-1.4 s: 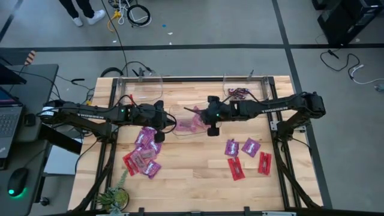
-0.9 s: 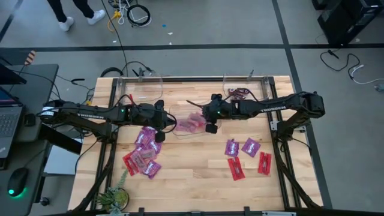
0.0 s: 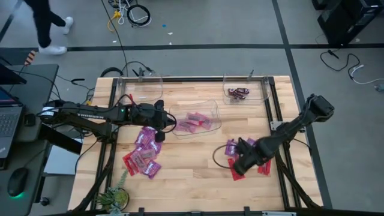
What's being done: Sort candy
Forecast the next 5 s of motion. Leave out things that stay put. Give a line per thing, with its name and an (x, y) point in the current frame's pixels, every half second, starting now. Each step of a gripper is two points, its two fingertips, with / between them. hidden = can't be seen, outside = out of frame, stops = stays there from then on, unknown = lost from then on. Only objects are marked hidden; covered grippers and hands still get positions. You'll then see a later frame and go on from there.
red candy packet: (265, 163) hidden hidden hidden hidden hidden (199, 122) (201, 123) stops
red candy packet: (236, 169) (236, 169) (236, 169) (236, 169) (236, 169) (236, 169) (236, 169) (236, 169) (236, 169) (235, 167) (222, 151)
robot's right gripper: (242, 164)/(247, 159) (257, 163)/(267, 160) (257, 163)/(259, 162) (238, 150)/(238, 150) (206, 114)/(206, 113) (199, 113)/(199, 113) (197, 121)/(197, 116) (213, 145)/(213, 137) (228, 164)/(234, 158) (233, 165)/(236, 162) (218, 147)/(218, 146)

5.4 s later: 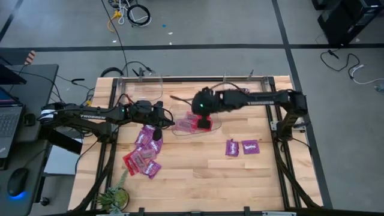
pink candy packet: (139, 161) (139, 161) (139, 161) (139, 161) (139, 161) (139, 161) (143, 158) (165, 138) (183, 122) (186, 122) (186, 124)
robot's left gripper: (175, 124)/(175, 124) (174, 128)/(174, 128) (161, 142)/(161, 142) (145, 156)/(144, 159) (143, 154)/(141, 162) (141, 155)/(138, 163) (141, 158)/(141, 158) (163, 142)/(163, 142) (184, 118)/(184, 118) (187, 119)/(187, 120) (184, 118)/(184, 121)
robot's right gripper: (197, 111)/(197, 111) (196, 118)/(196, 115) (202, 123)/(203, 113) (209, 129)/(211, 120) (209, 130)/(211, 121) (209, 130)/(211, 121) (209, 130)/(211, 121) stops

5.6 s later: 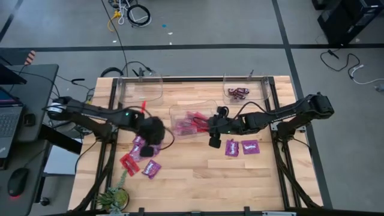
pink candy packet: (143, 154) (143, 154) (143, 154) (143, 153) (155, 140) (175, 119) (187, 118) stops
robot's left gripper: (159, 142)/(159, 142) (144, 152)/(144, 155) (146, 149)/(147, 154) (149, 150)/(150, 153) (155, 146)/(155, 146) (176, 117)/(176, 117) (189, 115)/(189, 115) (184, 118)/(183, 122) (163, 135)/(163, 135) (137, 154)/(137, 154) (134, 164)/(134, 170)
robot's right gripper: (204, 129)/(205, 122) (202, 130)/(204, 123) (202, 130)/(204, 123) (202, 130)/(204, 123) (202, 130)/(204, 123) (209, 126)/(210, 118) (217, 122)/(219, 115) stops

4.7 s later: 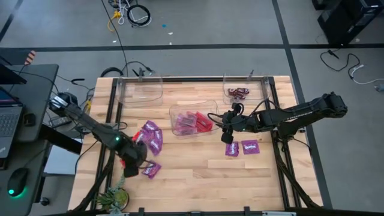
red candy packet: (130, 164) hidden hidden hidden (183, 116) (191, 121) (195, 124) stops
robot's left gripper: (135, 162)/(135, 164) (134, 164)/(133, 171) (133, 167)/(133, 168) (157, 147)/(157, 147) (187, 114)/(187, 114) (191, 114)/(192, 116) (190, 122)/(190, 122) (161, 134)/(161, 134) (144, 134)/(145, 136) (140, 139)/(144, 144) (142, 136)/(142, 136)

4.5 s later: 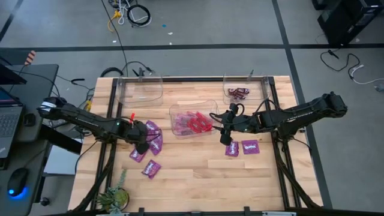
purple candy packet: hidden hidden (146, 89) (148, 92) (153, 97) stops
robot's left gripper: (140, 139)/(144, 144) (142, 136)/(142, 136) (143, 98)/(143, 98) (148, 89)/(148, 89) (149, 91)/(151, 93) (154, 122)/(154, 122) (149, 136)/(150, 139) (149, 142)/(151, 147) (150, 144)/(150, 145) (147, 121)/(147, 121) (141, 98)/(141, 98)

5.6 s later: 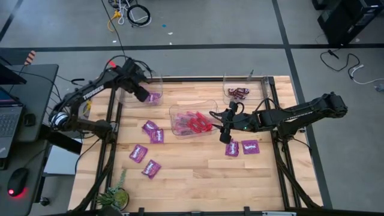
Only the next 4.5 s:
purple candy packet: (157, 136) (157, 136) (157, 136) (157, 136) (157, 136) (158, 136) (158, 134) (158, 133) (156, 120) (151, 91)
robot's left gripper: (139, 90)/(142, 92) (150, 111)/(150, 111) (154, 131)/(154, 135) (153, 133)/(154, 139) (155, 137)/(155, 138) (159, 135)/(159, 140) (161, 126)/(162, 133) (161, 129)/(161, 135) (156, 119)/(156, 119) (143, 86)/(143, 86)

